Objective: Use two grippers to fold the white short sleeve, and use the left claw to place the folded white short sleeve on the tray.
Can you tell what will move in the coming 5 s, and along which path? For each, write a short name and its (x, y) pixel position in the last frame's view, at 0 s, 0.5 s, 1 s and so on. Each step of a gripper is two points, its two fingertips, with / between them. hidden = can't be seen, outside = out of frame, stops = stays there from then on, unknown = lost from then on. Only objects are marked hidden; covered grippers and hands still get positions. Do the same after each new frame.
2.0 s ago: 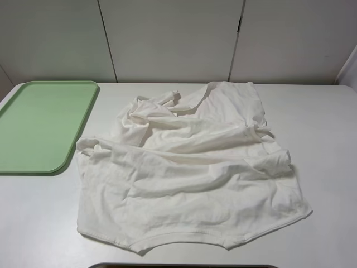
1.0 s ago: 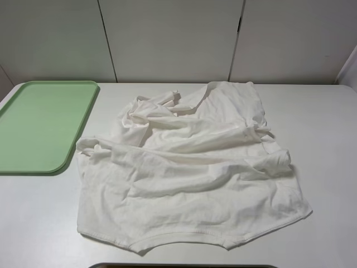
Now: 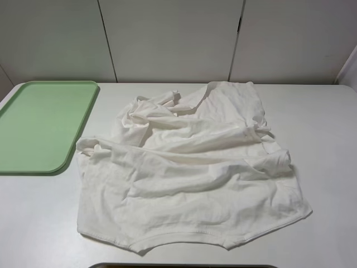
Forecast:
left gripper: outside outside outside outside (38, 136)/(62, 147) (43, 138)/(66, 149) (53, 142)/(73, 152) (61, 150)/(79, 157) (66, 164)/(84, 164) (76, 170)/(91, 169) (84, 179)/(96, 177)
right gripper: outside outside (329, 80)/(325, 69) (309, 104)/(298, 99) (290, 128)/(272, 129) (284, 151)/(263, 152) (288, 173)/(267, 170) (292, 188)/(272, 184) (298, 190)/(278, 188) (296, 190)/(276, 189) (295, 190)/(275, 188)

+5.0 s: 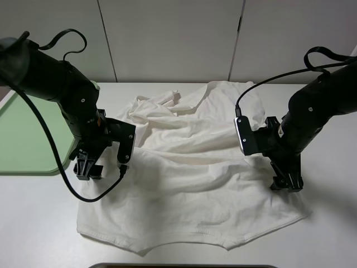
white short-sleeve shirt: (191, 172) (191, 171) (188, 166) (186, 160) (176, 144) (170, 112) (176, 64) (177, 70) (179, 75) (181, 81) (167, 94)
left gripper: (84, 179)/(96, 178) (84, 179)/(99, 167) (81, 170)/(98, 154) (77, 161)/(96, 142) (45, 140)/(75, 116) (2, 105)/(39, 73) outside outside outside outside outside
right gripper: (295, 190)/(276, 189) (292, 191)/(270, 176) (295, 182)/(271, 161) (299, 171)/(272, 145) (300, 158)/(266, 122) (335, 125)/(298, 86) (356, 45)/(343, 7) outside outside outside outside

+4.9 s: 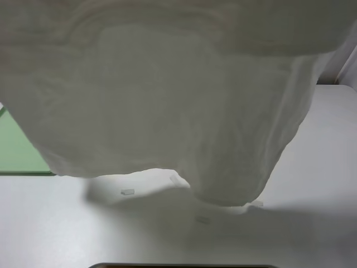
white short-sleeve shirt: (167, 92) (167, 106) (164, 115) (162, 117) (168, 105) (178, 112) (187, 121) (190, 132) (189, 140) (189, 145) (185, 147)
left gripper: outside outside outside outside (41, 69)/(41, 26) (71, 78)/(72, 43) (97, 91)/(98, 63) (103, 112)/(106, 87) (99, 127)/(102, 103) (99, 132)/(98, 111) (98, 134)/(92, 118)
right gripper: outside outside outside outside (302, 52)/(298, 21) (295, 64)/(293, 36) (287, 78)/(287, 52) (286, 108)/(285, 84) (288, 129)/(287, 108) (288, 139)/(289, 123) (286, 144)/(291, 133)

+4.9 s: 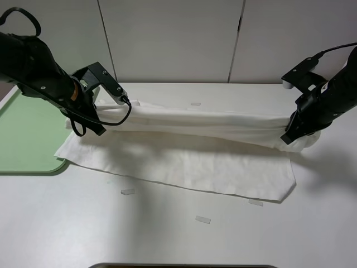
white short-sleeve shirt: (189, 147) (175, 147) (172, 147) stops
left gripper: (102, 133)/(97, 114) (86, 136)/(75, 132) (79, 137)/(84, 133) (57, 109)/(68, 103) (36, 109)/(47, 108) outside outside outside outside outside outside
right gripper: (286, 142)/(288, 128) (287, 151)/(301, 147) (288, 150)/(305, 149) (298, 122)/(318, 124) (292, 109)/(312, 112) (286, 111)/(306, 112) (284, 117)/(304, 116) (283, 117)/(303, 116) (283, 139)/(303, 139) (282, 160)/(302, 161) (278, 139)/(297, 139)

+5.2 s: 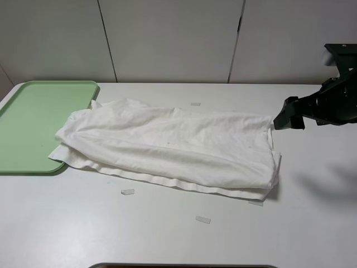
white short-sleeve shirt: (170, 149) (170, 149) (170, 149) (170, 149) (170, 149) (170, 149) (170, 149) (188, 147) (218, 143) (248, 140) (258, 140)
right gripper: (276, 128)/(295, 128) (267, 138)/(282, 135) (254, 136)/(293, 132) (256, 141)/(287, 138) (257, 147)/(281, 145) (259, 151)/(275, 150) (261, 151)/(269, 150) (280, 142)/(284, 141) (311, 126)/(314, 126) (341, 111)/(344, 111) (333, 109)/(336, 108)

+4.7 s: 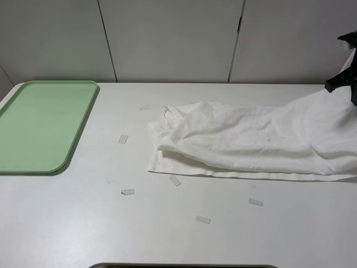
white short-sleeve shirt: (261, 138) (255, 140) (245, 141) (237, 141) stops
right gripper: (355, 104)/(356, 104) (316, 112)/(320, 111) (285, 119)/(290, 117) (269, 118)/(281, 115) (270, 103)/(301, 96) (274, 98)/(318, 88) (287, 109)/(330, 97) (298, 97)/(347, 86) (322, 99)/(356, 91) outside outside

